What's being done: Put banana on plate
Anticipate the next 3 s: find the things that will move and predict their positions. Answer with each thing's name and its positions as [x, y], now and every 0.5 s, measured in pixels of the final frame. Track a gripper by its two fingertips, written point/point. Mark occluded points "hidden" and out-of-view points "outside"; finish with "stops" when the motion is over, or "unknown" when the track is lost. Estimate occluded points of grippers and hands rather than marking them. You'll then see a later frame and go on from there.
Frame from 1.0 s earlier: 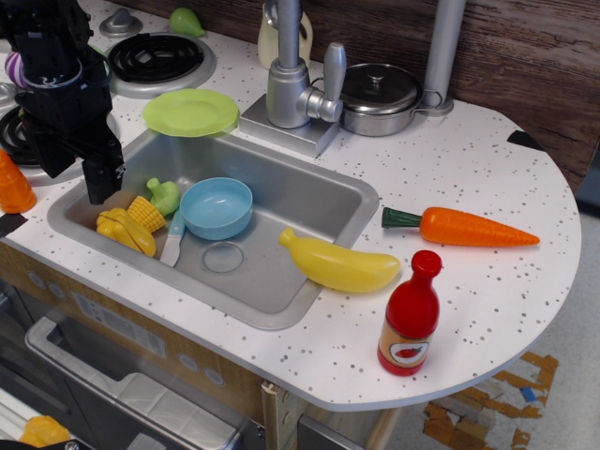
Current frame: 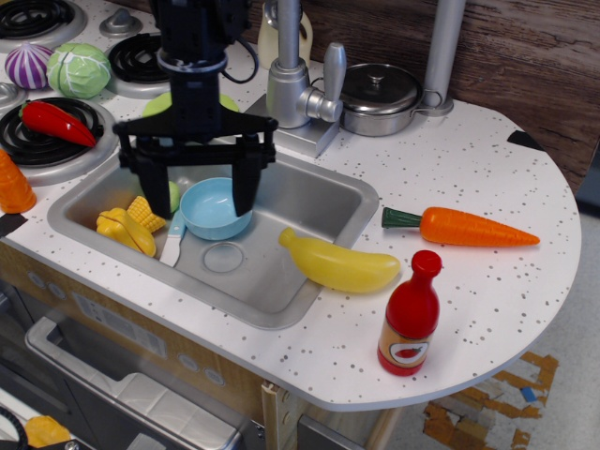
yellow toy banana: [339, 263] [339, 263] [339, 263] [343, 263] [327, 271] [239, 184] [175, 105]
black robot gripper: [162, 215]/[242, 215] [263, 248]/[328, 222] [343, 275]/[394, 236] [324, 289]/[370, 251] [303, 291]/[340, 263] [213, 192]/[251, 180] [154, 107]/[192, 108]

